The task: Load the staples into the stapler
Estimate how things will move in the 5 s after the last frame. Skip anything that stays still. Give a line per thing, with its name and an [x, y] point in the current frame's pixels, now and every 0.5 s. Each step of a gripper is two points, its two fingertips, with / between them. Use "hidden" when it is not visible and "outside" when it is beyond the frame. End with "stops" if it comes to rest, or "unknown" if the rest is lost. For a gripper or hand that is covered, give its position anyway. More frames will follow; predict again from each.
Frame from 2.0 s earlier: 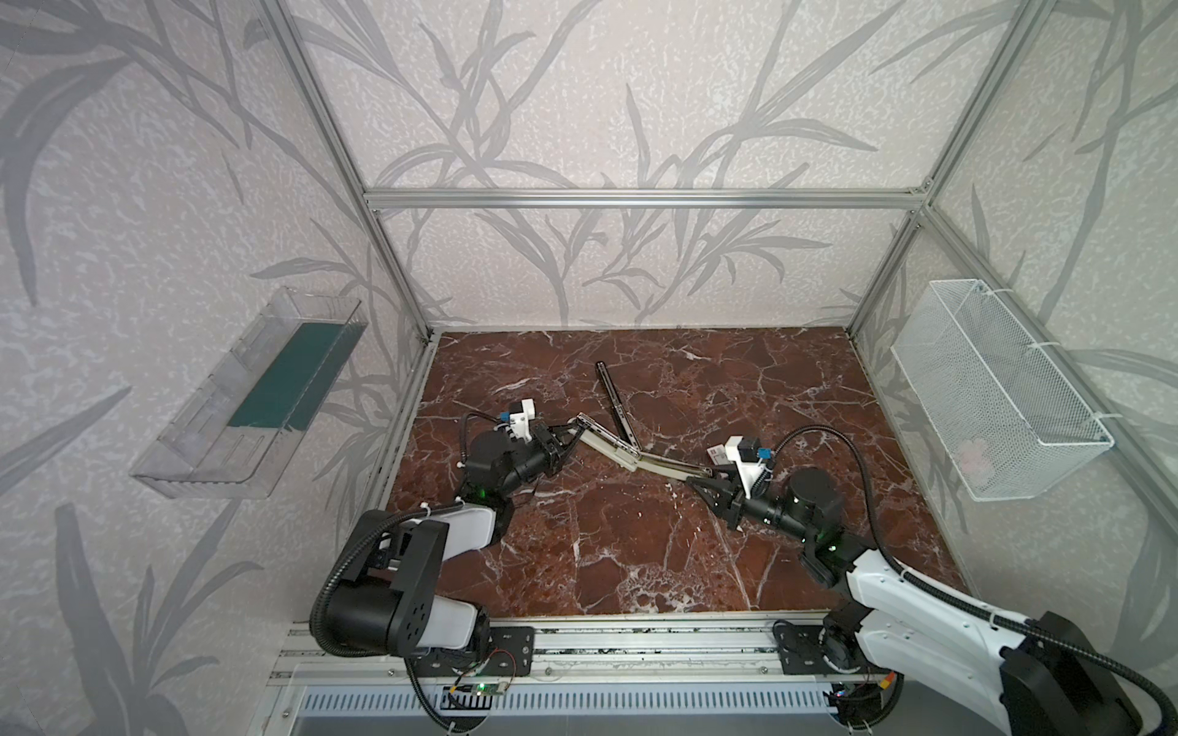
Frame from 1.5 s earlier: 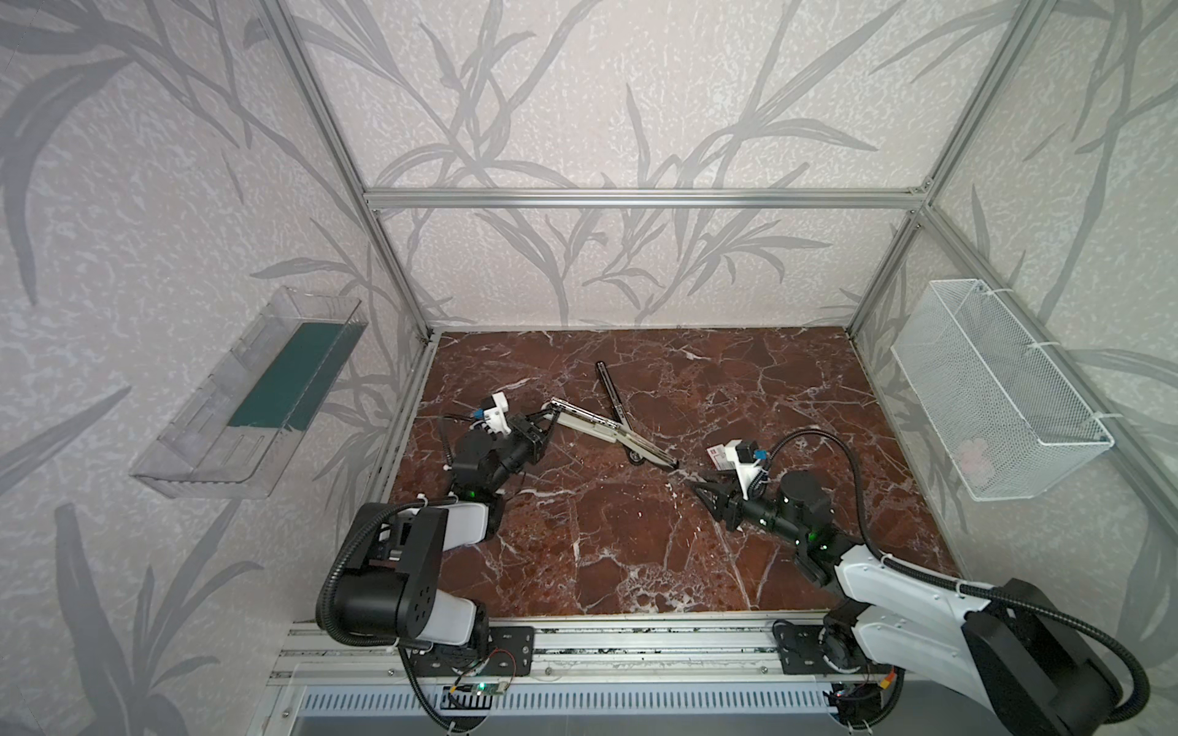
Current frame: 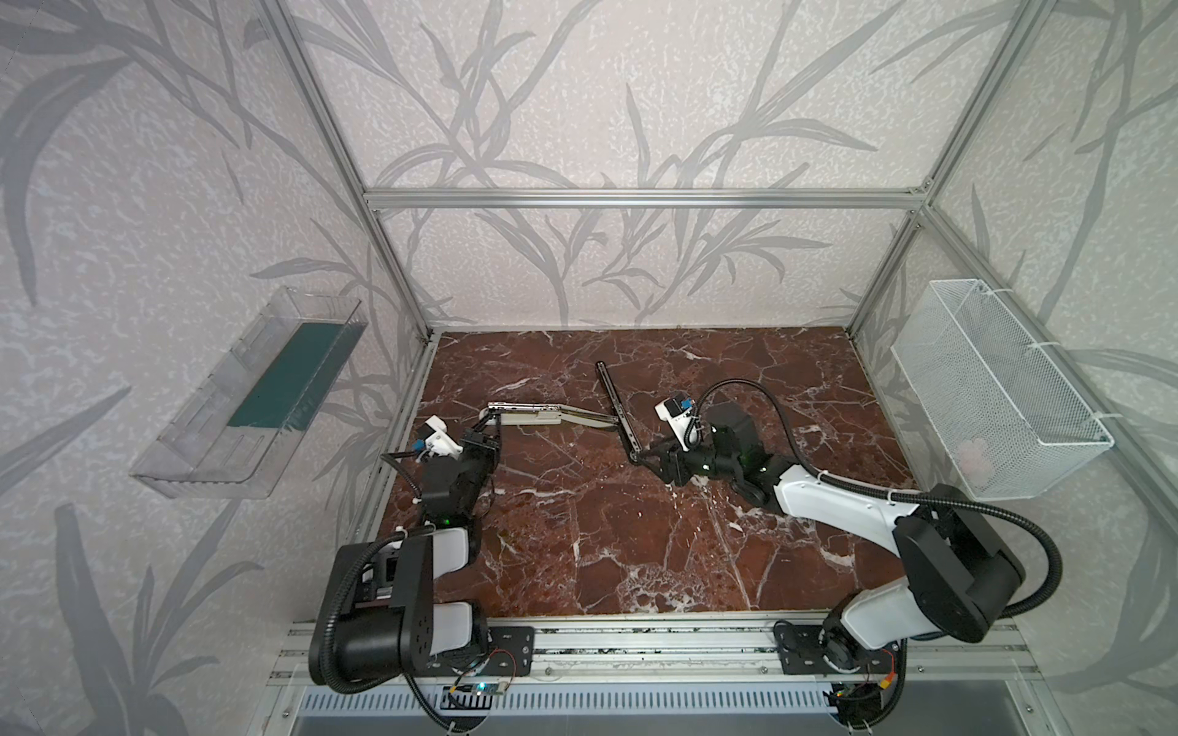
beige stapler: [550, 416] [537, 420] [535, 431] [545, 445] [545, 447] [545, 450] [544, 451] [537, 456] [558, 466] [584, 461] [589, 460]
robot's left gripper: [498, 413]/[498, 412] [479, 413]/[480, 412] [492, 431]/[493, 431] [501, 448]/[503, 443] [492, 472]/[499, 455] [481, 423]/[499, 402] [501, 440]/[522, 429] [496, 458]/[514, 452] [533, 475]/[548, 470] [565, 451]/[577, 443] [564, 464]/[576, 455]
robot's right gripper: [638, 457]/[649, 447] [639, 459]/[650, 449] [640, 458]/[651, 448] [640, 461]/[650, 450] [639, 461]/[649, 451] [621, 473]/[632, 464] [598, 482]/[609, 475] [584, 457]/[596, 452] [578, 417]/[590, 413] [596, 418]/[608, 414] [635, 416]/[649, 411]

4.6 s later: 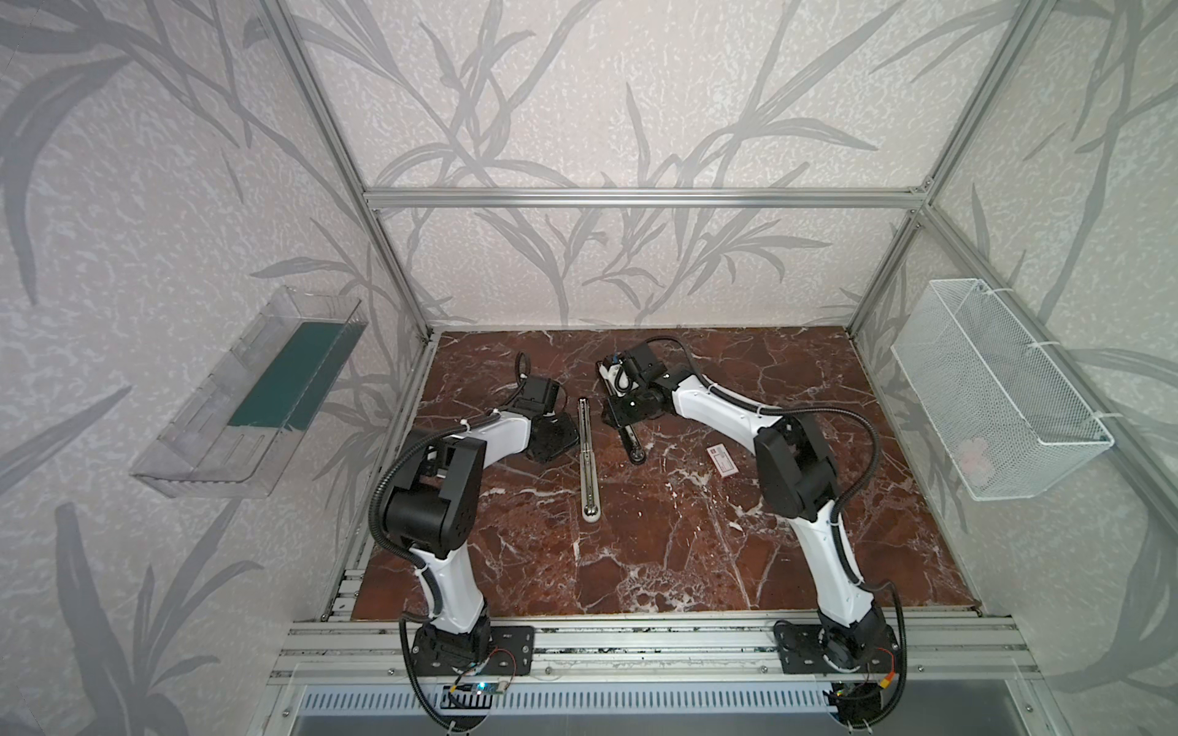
small white staple box: [722, 460] [722, 460] [722, 460] [720, 470] [711, 489] [709, 493] [697, 495] stops
robot's left gripper: [568, 449]/[580, 441] [560, 472]/[573, 462] [582, 476]/[594, 463] [593, 468]/[606, 456] [621, 463]/[634, 454] [654, 480]/[669, 474] [660, 487]/[674, 483] [678, 493]/[688, 491] stops
robot's right gripper: [601, 418]/[613, 414] [646, 421]/[662, 416] [714, 431]/[739, 431] [700, 444]/[722, 446] [675, 478]/[694, 477] [710, 486]/[729, 486] [696, 499]/[713, 500] [711, 498]/[726, 499] [713, 498]/[722, 499] stops

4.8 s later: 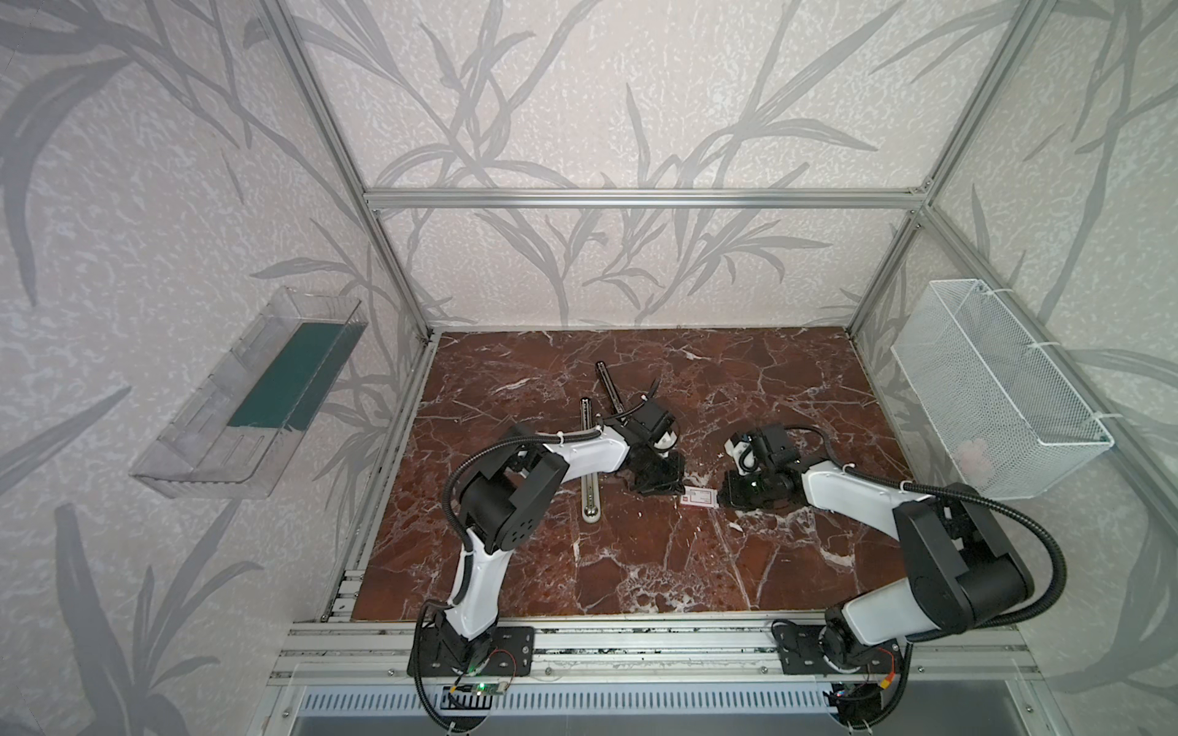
robot's left gripper: [686, 493]/[686, 493] [685, 493]/[685, 493] [685, 493]/[685, 493] [686, 493]/[686, 493] [685, 493]/[685, 493] [685, 493]/[685, 493] [685, 493]/[685, 493] [686, 491]/[686, 491] [687, 492]/[687, 492] [688, 489]/[692, 488] [670, 475]/[679, 473]
robot's right gripper: [719, 498]/[719, 498] [721, 499]/[728, 500] [711, 497]/[719, 498] [717, 497]/[720, 497] [720, 496]/[723, 496] [720, 498]/[721, 498] [726, 499]/[726, 499] [737, 496]/[737, 496] [739, 496]/[739, 496] [742, 497]/[746, 497] [737, 487]/[739, 488]

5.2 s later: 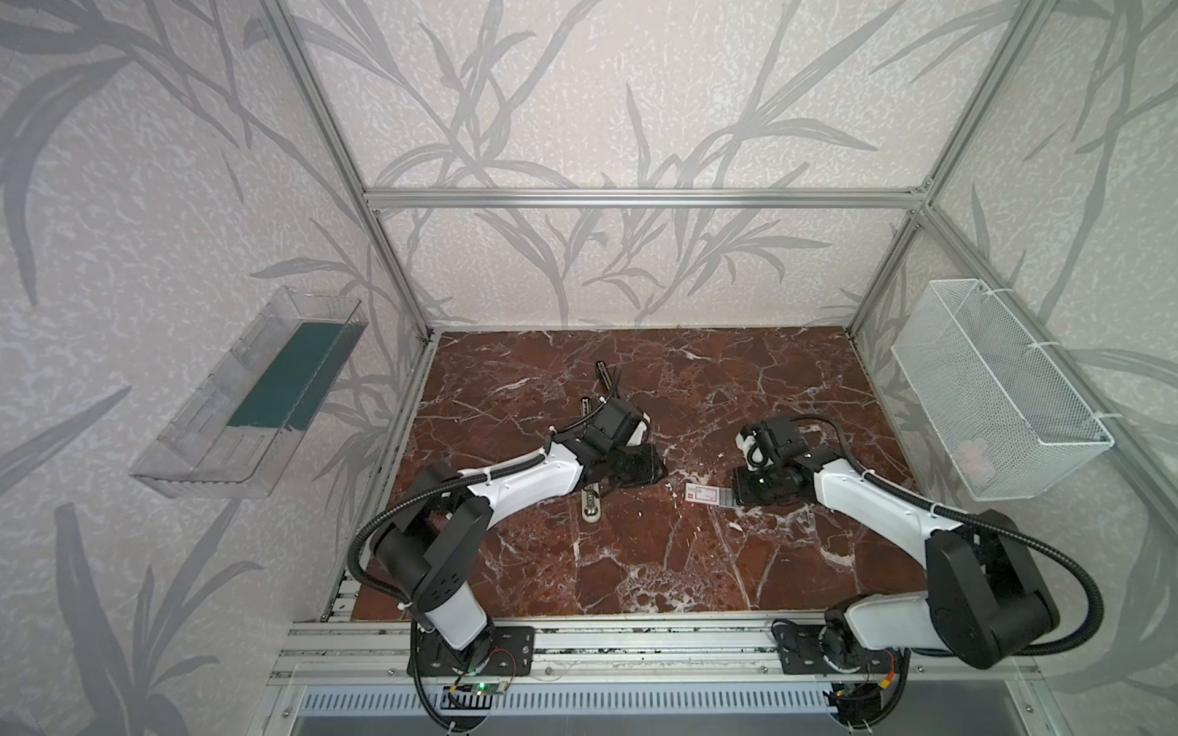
silver staple strip: [734, 499] hidden hidden hidden hidden hidden [659, 433] stops
robot's left gripper: [660, 474]/[668, 472] [655, 474]/[664, 472] [652, 477]/[660, 474] [644, 472]/[655, 468] [629, 446]/[642, 441] [604, 421]/[615, 415] [628, 420]/[632, 418] [646, 421]/[647, 423] stops
robot's right gripper: [732, 493]/[735, 493] [735, 495]/[739, 495] [737, 500]/[740, 500] [741, 497]/[741, 497] [731, 482]/[731, 482] [686, 449]/[686, 449] [659, 431]/[659, 431] stops

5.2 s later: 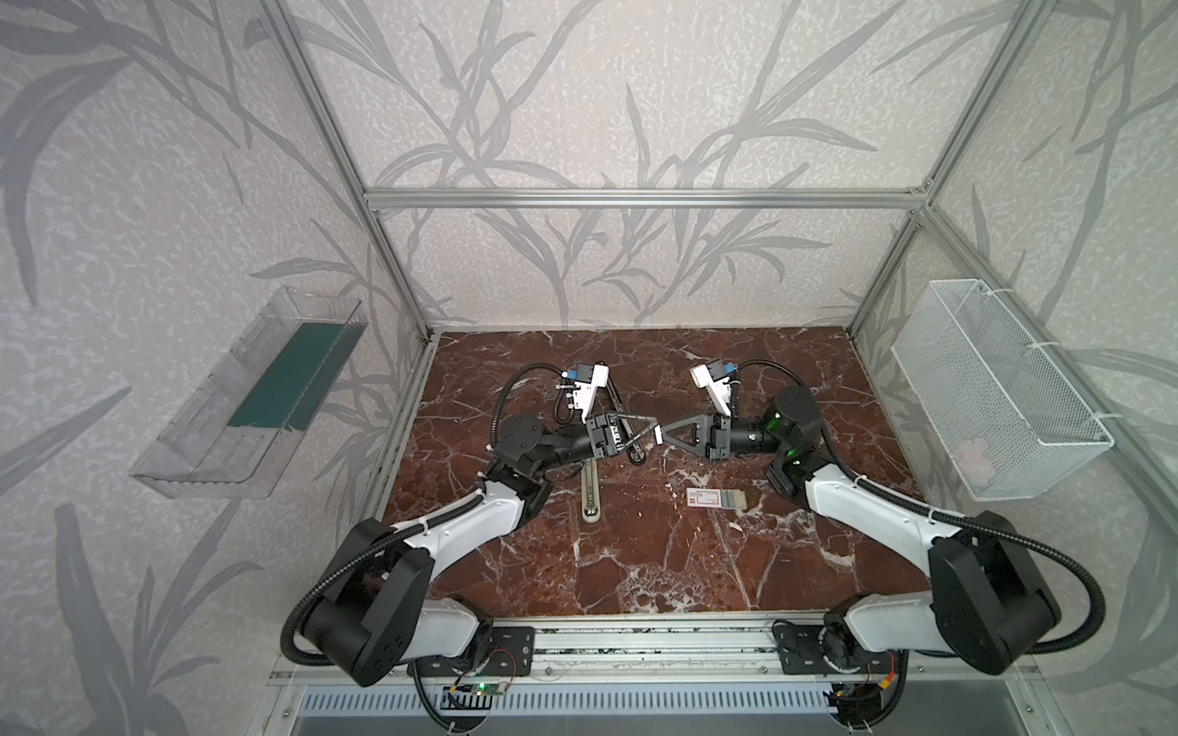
robot's left gripper: [656, 423]/[656, 424] [656, 425]/[656, 425] [657, 425]/[657, 425] [649, 430]/[650, 431] [603, 437]/[606, 436] [592, 444]/[595, 444] stops
robot's right gripper: [658, 431]/[658, 431] [659, 432]/[659, 432] [660, 433]/[659, 432] [673, 432]/[673, 431] [659, 469]/[665, 464] [645, 493]/[653, 483] stops

